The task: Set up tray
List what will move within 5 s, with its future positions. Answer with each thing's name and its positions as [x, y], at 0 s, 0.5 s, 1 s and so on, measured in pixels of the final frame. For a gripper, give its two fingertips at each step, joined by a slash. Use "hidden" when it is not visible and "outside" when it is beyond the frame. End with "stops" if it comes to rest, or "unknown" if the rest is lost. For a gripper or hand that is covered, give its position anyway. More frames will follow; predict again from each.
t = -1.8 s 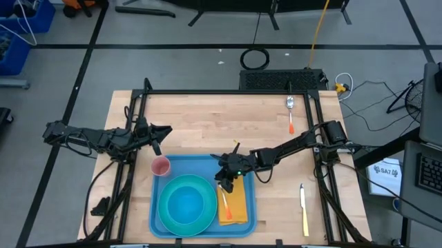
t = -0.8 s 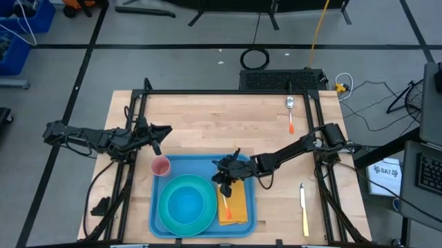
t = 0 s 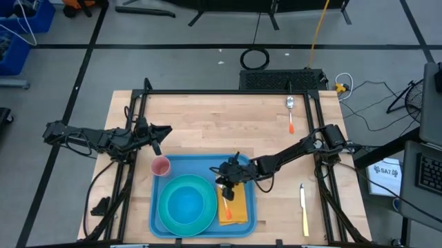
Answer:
orange-handled spoon: [291, 114] [291, 114] [291, 114] [291, 114] [291, 114] [291, 114] [291, 114] [291, 114] [291, 114] [290, 114] [281, 117]
robot's right gripper: [215, 182]/[215, 182] [218, 179]/[218, 179] [219, 180]/[219, 180] [215, 182]/[215, 182] [252, 137]/[252, 137] [279, 113]/[279, 113] [288, 115]/[290, 114] [290, 110]/[295, 110] [288, 116]/[292, 115] [289, 117]/[293, 116] [284, 118]/[284, 118]

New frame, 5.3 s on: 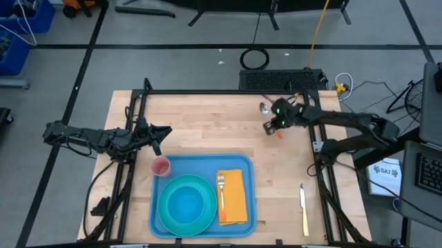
orange-handled spoon: [271, 121] [258, 151] [254, 187] [238, 189] [226, 191] [229, 195] [229, 195] [227, 196] [229, 195] [232, 196] [233, 195]
robot's left gripper: [171, 127]/[172, 129] [172, 131]/[173, 134] [168, 131]/[169, 133] [168, 136]/[168, 139] stops
robot's right gripper: [271, 123]/[271, 123] [258, 153]/[258, 153] [255, 190]/[255, 190] [243, 201]/[243, 201] [225, 194]/[225, 194] [230, 195]/[230, 195] [230, 196]/[230, 196] [228, 197]/[229, 197] [228, 195]/[228, 195] [230, 196]/[230, 196] [233, 196]/[233, 196]

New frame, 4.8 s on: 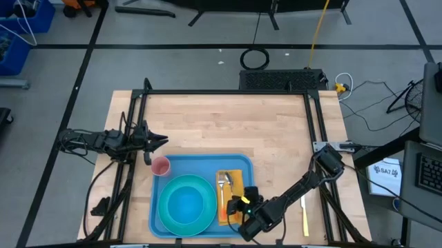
robot's right gripper: [233, 196]/[233, 196] [233, 194]/[233, 194] [233, 196]/[233, 196] [231, 197]/[232, 197] [229, 197]/[232, 196] [226, 198]/[229, 196] [270, 197]/[270, 197] [292, 223]/[292, 223] [317, 209]/[317, 209] [309, 220]/[312, 219] [307, 224]/[313, 222]

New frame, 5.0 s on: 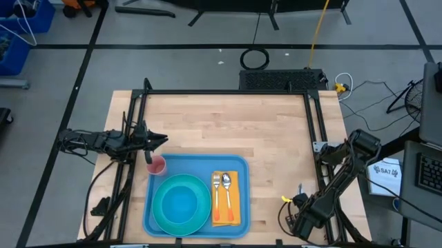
yellow-handled knife: [303, 210] [302, 210] [300, 210] [288, 211] [256, 191] [236, 187] [237, 188] [234, 194] [236, 197] stops
robot's right gripper: [307, 224]/[313, 222] [299, 219]/[305, 217] [296, 219]/[302, 217] [289, 209]/[291, 209] [255, 195]/[256, 195] [235, 194]/[237, 194] [241, 192]/[243, 191] [235, 200]/[237, 200] [233, 203]/[234, 203] [237, 205]/[238, 205] [238, 202]/[239, 202]

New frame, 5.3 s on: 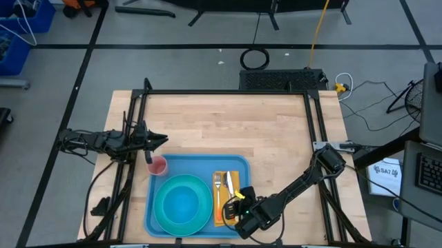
robot's left gripper: [167, 136]/[168, 138] [168, 137]/[168, 139] [168, 137]/[168, 139] [165, 138]/[165, 140] [164, 134]/[165, 136] [171, 141]/[171, 143] [172, 145]/[172, 148] stops
robot's right gripper: [232, 202]/[236, 201] [234, 202]/[237, 201] [237, 199]/[239, 198] [258, 176]/[260, 174] [291, 152]/[291, 150] [294, 148]/[294, 146] [295, 156]/[295, 154] [294, 154]/[294, 154] [296, 158]/[296, 158] [280, 183]/[280, 183] [268, 148]/[268, 148]

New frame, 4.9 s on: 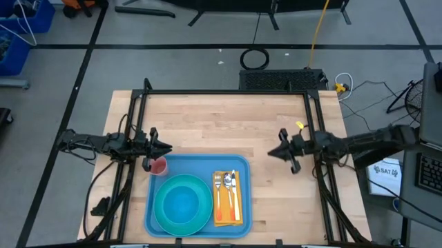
robot's right gripper: [268, 154]/[268, 154] [269, 136]/[269, 136] [269, 135]/[269, 135] [274, 134]/[274, 134] [278, 130]/[278, 130] stops

